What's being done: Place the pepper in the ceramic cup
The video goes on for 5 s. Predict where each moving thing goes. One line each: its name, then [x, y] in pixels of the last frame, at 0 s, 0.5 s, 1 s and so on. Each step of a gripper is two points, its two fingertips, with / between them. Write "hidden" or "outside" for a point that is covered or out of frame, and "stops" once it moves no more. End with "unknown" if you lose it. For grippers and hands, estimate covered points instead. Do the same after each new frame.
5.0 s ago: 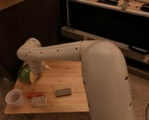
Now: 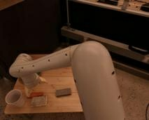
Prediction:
translucent plastic cup: [15, 98] [15, 98] [15, 98] [15, 98] [14, 98] [13, 99] stops
robot's right gripper: [44, 85]/[28, 96] [44, 86]/[28, 98] [39, 83]/[24, 96] [39, 80]/[25, 94] [37, 82]/[23, 95] [37, 85]/[24, 99] [40, 86]/[26, 98] [40, 87]/[27, 99] [39, 88]/[26, 100] [38, 89]/[27, 100] [35, 93]/[31, 96]

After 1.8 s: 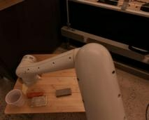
translucent plastic cup: [15, 98] [13, 99] stops
small clear plastic box: [39, 101] [39, 101] [39, 101] [39, 101] [39, 102] [39, 102] [38, 102] [38, 102] [38, 103] stops
robot's right gripper: [38, 81]/[24, 94] [36, 86]/[23, 99] [39, 86]/[26, 98] [40, 87]/[27, 99] [39, 88]/[26, 100] [38, 88]/[26, 101] [36, 92]/[30, 98] [34, 94]/[33, 95] stops

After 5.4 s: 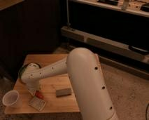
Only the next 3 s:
red pepper: [37, 94] [34, 90] [30, 88] [24, 88] [20, 88] [16, 88] [13, 88]
robot's right gripper: [35, 94]/[34, 94] [32, 90]/[31, 91] [26, 87]/[25, 88] [18, 87]/[17, 88] [13, 87]/[12, 88] [10, 86]/[9, 87] [5, 88]/[3, 89]

